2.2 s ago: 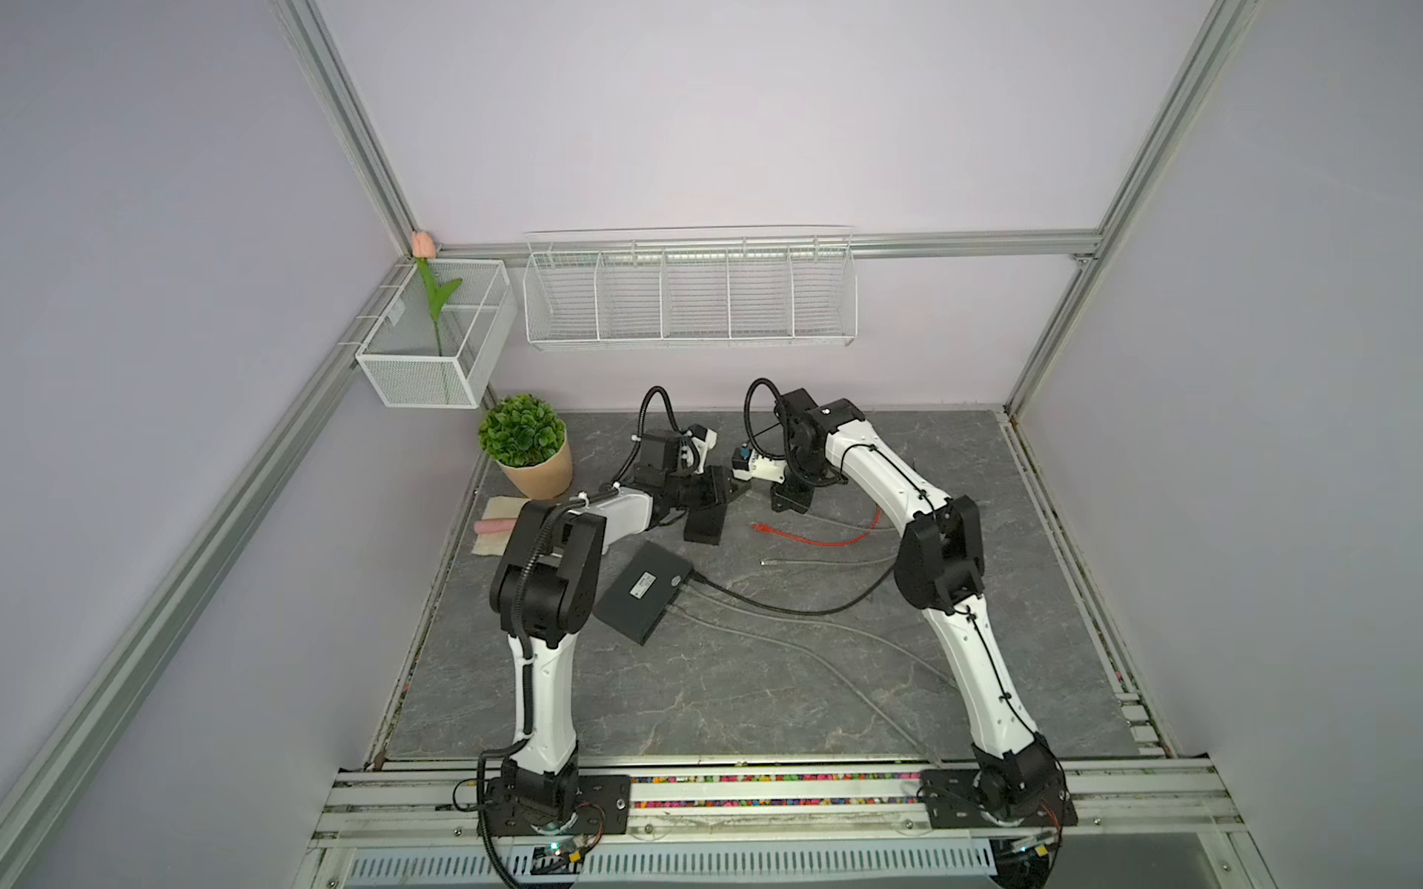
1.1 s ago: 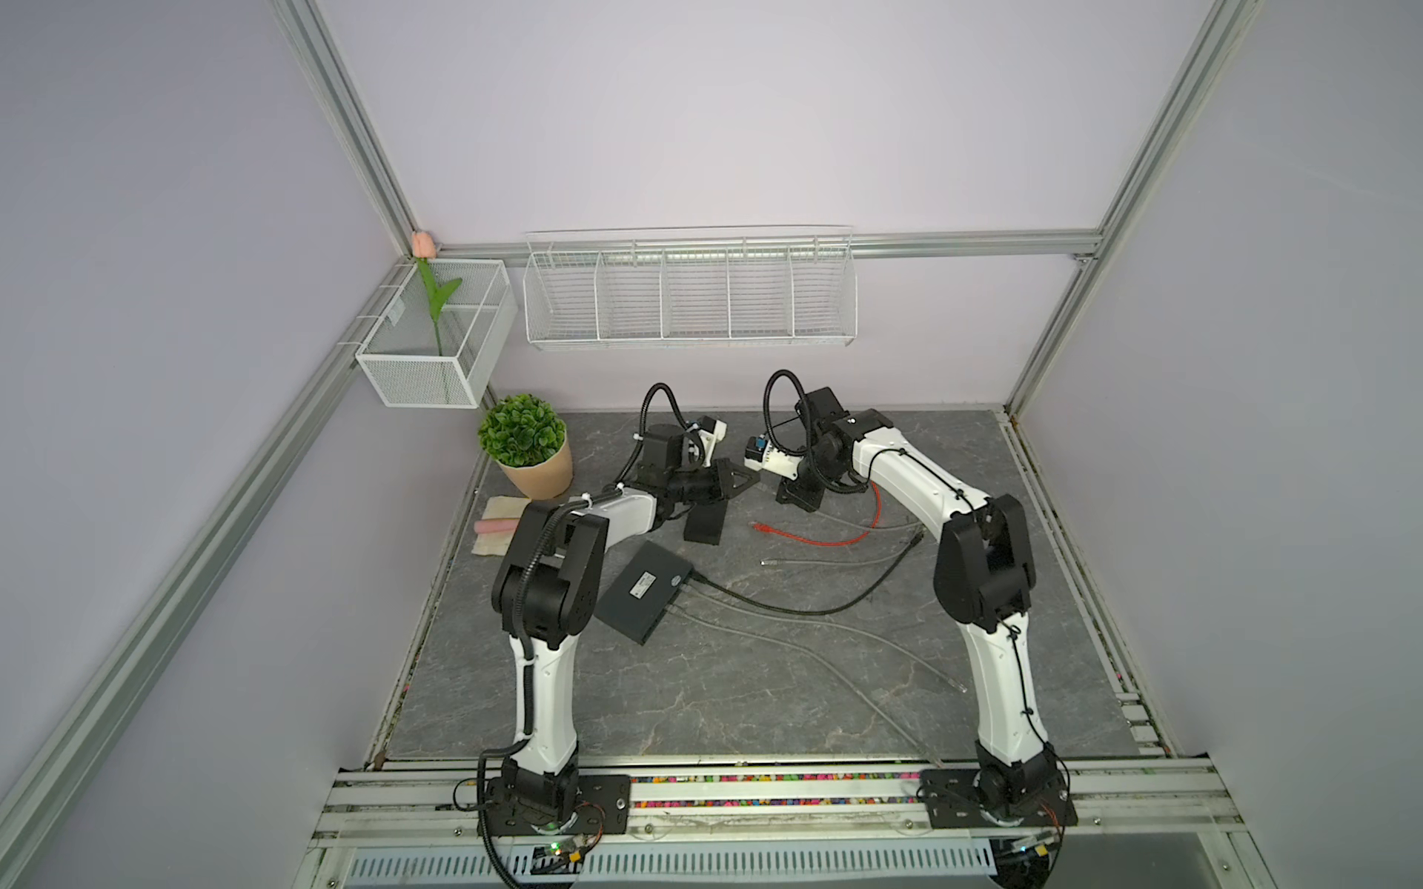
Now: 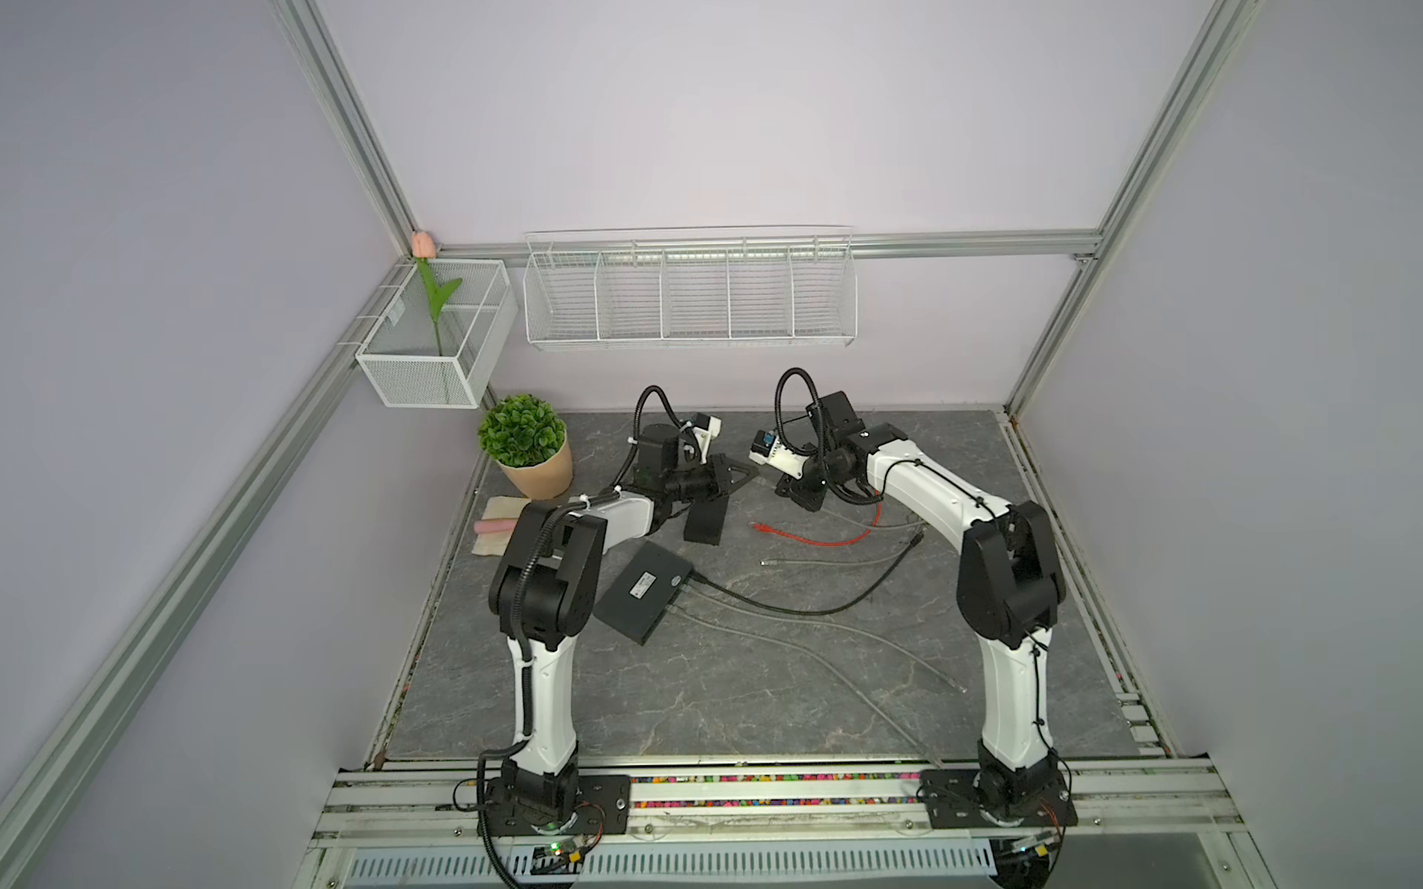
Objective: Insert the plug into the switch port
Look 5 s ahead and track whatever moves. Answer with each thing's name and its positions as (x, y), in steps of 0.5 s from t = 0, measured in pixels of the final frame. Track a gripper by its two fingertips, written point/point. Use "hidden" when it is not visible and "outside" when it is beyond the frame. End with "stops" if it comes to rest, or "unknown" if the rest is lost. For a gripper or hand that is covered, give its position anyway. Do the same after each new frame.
left gripper: (756, 471)/(754, 480) (751, 471)/(749, 480) (714, 449)/(709, 460) (701, 463)/(697, 475) (701, 471)/(697, 485) (710, 477)/(704, 490) (722, 449)/(717, 463) (746, 451)/(743, 463) (756, 453)/(754, 464) (761, 453)/(758, 464) (774, 441)/(771, 453)
right gripper: (774, 491)/(780, 496) (772, 487)/(778, 493) (769, 476)/(776, 482) (764, 485)/(770, 492) (759, 497)/(766, 504) (760, 514)/(767, 519) (769, 495)/(776, 501) (773, 480)/(780, 488) (772, 477)/(779, 486) (772, 483)/(778, 491) (800, 463)/(805, 484)

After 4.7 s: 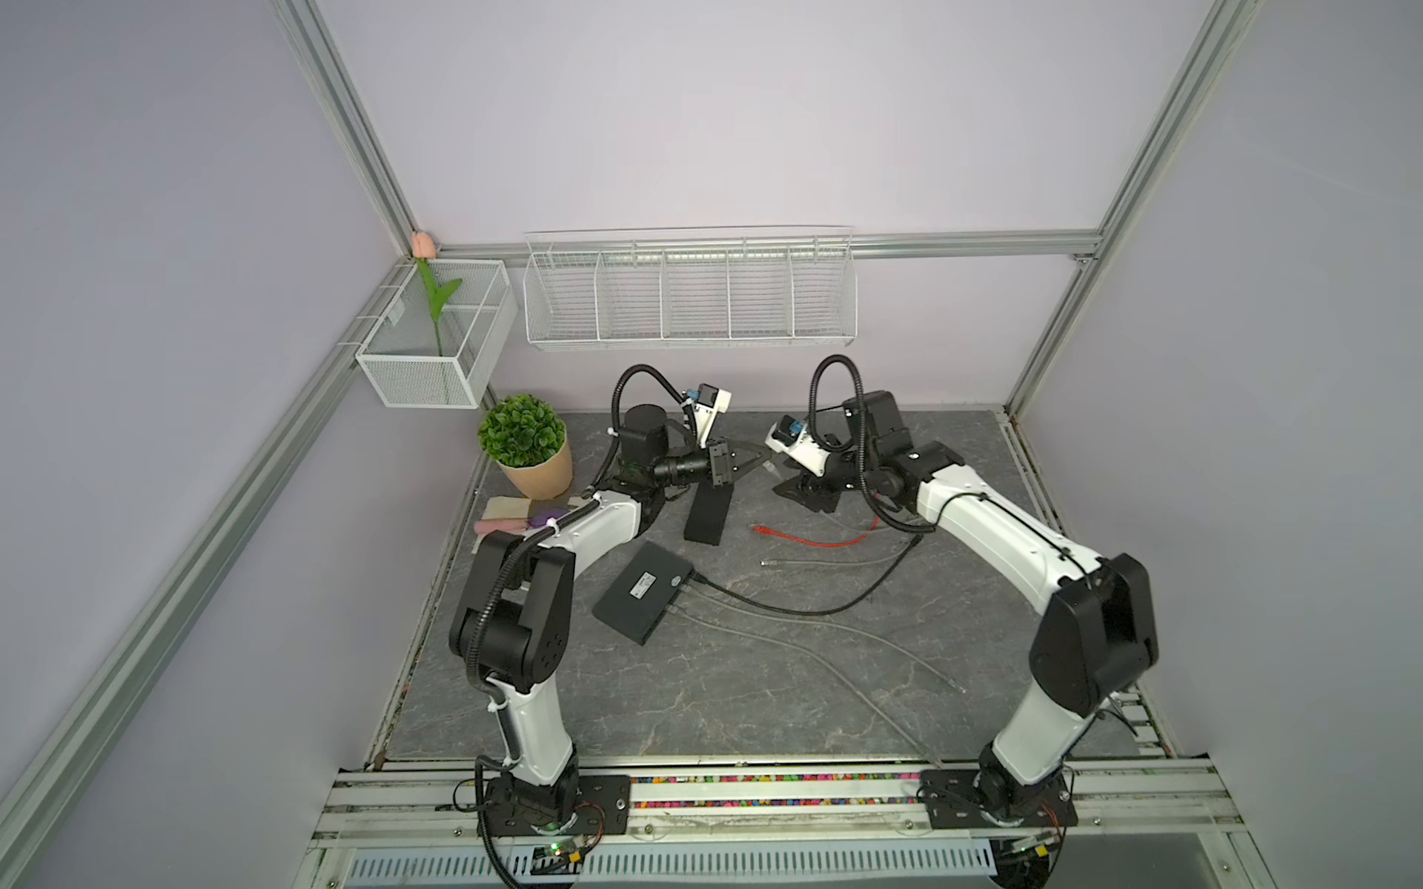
grey ethernet cable: (854, 522) (843, 540) (849, 553) (855, 566) (855, 566) (860, 550) (867, 531) (865, 527) stops
left gripper: (765, 453)/(760, 465) (780, 433)/(778, 444) (787, 434)/(784, 446) (795, 435)/(790, 447) (772, 396)/(765, 423) (757, 380)/(748, 407) (762, 395)/(753, 412) (776, 416)/(769, 431) stops
right gripper: (772, 487)/(778, 493) (818, 447)/(823, 478) (807, 451)/(810, 477) (796, 455)/(796, 476) (788, 485)/(788, 499) (796, 491)/(800, 501) (802, 472)/(809, 481) (785, 458)/(792, 467) (780, 462)/(786, 471) stops

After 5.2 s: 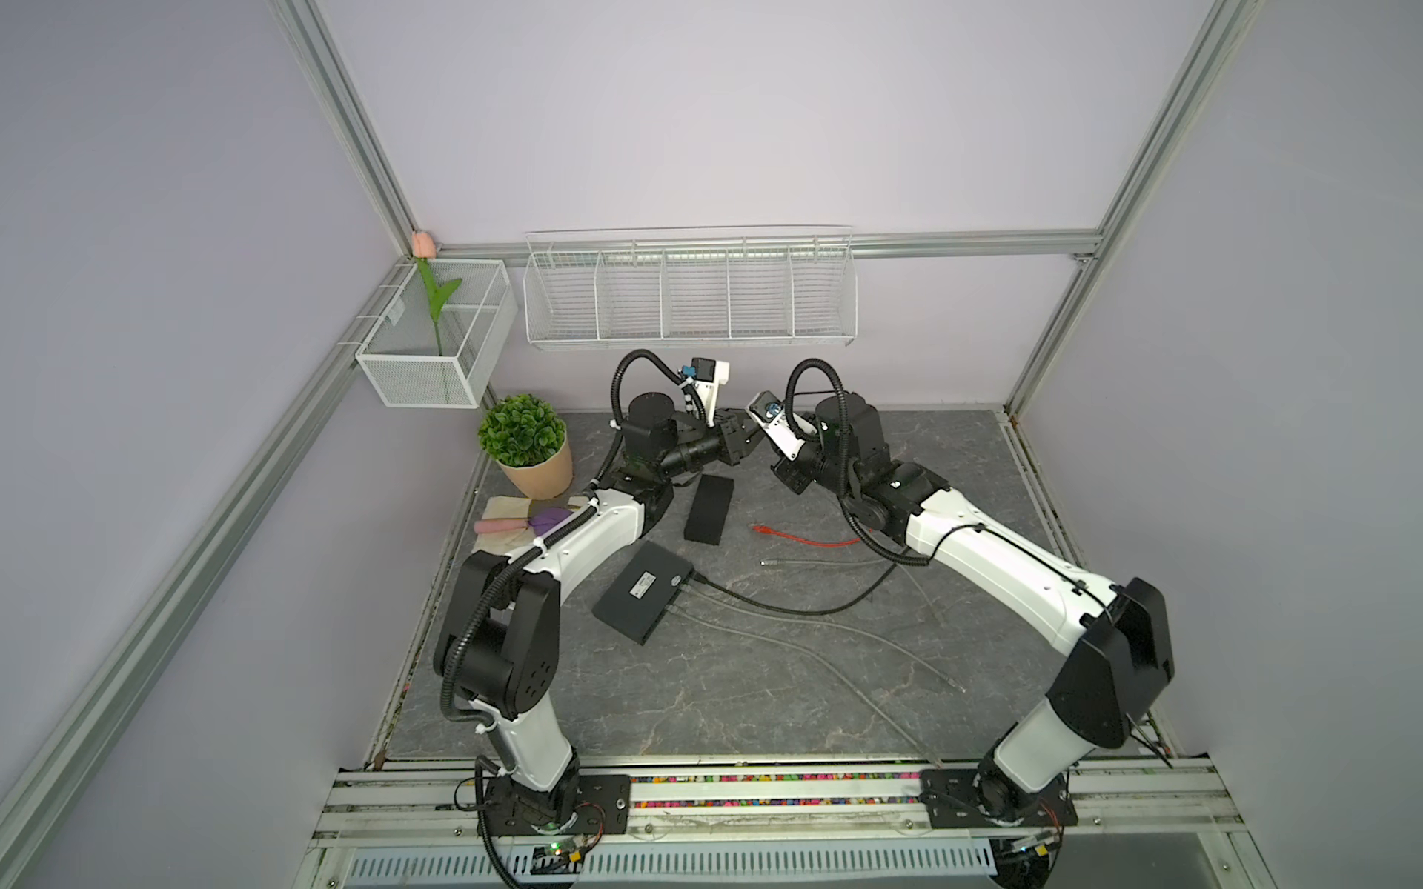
grey ethernet cable: (854, 522) (849, 532) (860, 552) (867, 566) (867, 570) (867, 573) (867, 573) (867, 573) (867, 573) (867, 573) (870, 558)
left gripper: (774, 413)/(767, 429) (768, 408)/(763, 419) (774, 414)/(768, 429) (779, 420)/(772, 438) (780, 425)/(773, 443) (781, 429)/(774, 447) (784, 429)/(774, 447) (785, 429)/(774, 447) (785, 429)/(774, 448) (785, 429)/(774, 449) (752, 428)/(742, 446)
right gripper: (769, 465)/(776, 473) (830, 438)/(834, 449) (800, 436)/(803, 450) (782, 439)/(784, 454) (780, 447)/(782, 461) (776, 454)/(778, 468) (773, 456)/(775, 470) stops

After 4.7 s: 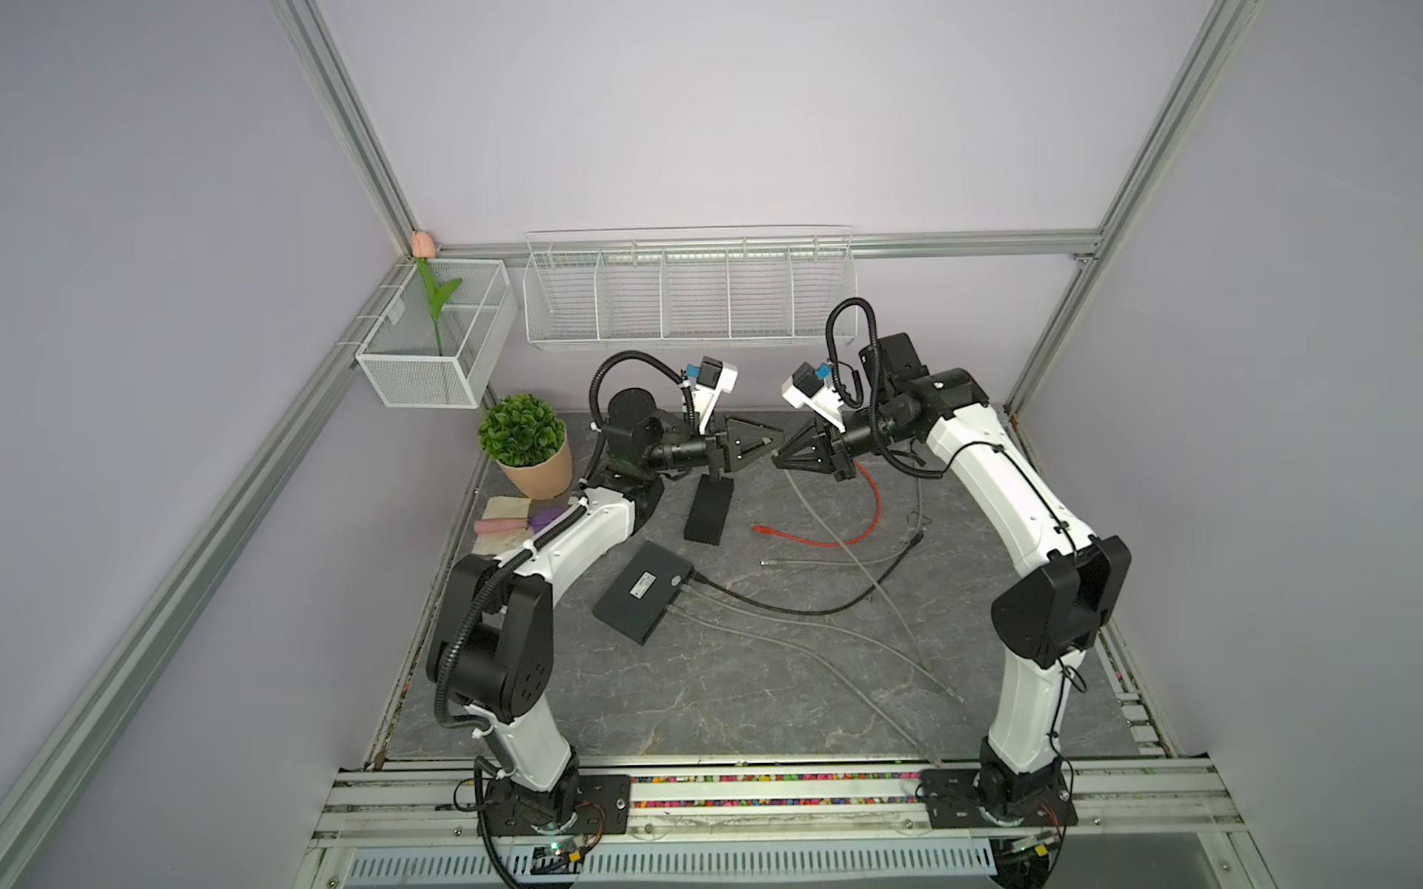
grey ethernet cable: (867, 573) (873, 548) stops
left gripper: (785, 429)/(774, 449) (729, 428)/(721, 445) (701, 438)/(695, 453) (713, 461)/(706, 475) (723, 473)/(714, 489) stops
right gripper: (774, 458)/(776, 467) (767, 470)/(772, 478) (763, 485)/(769, 492) (760, 497)/(767, 504) stops

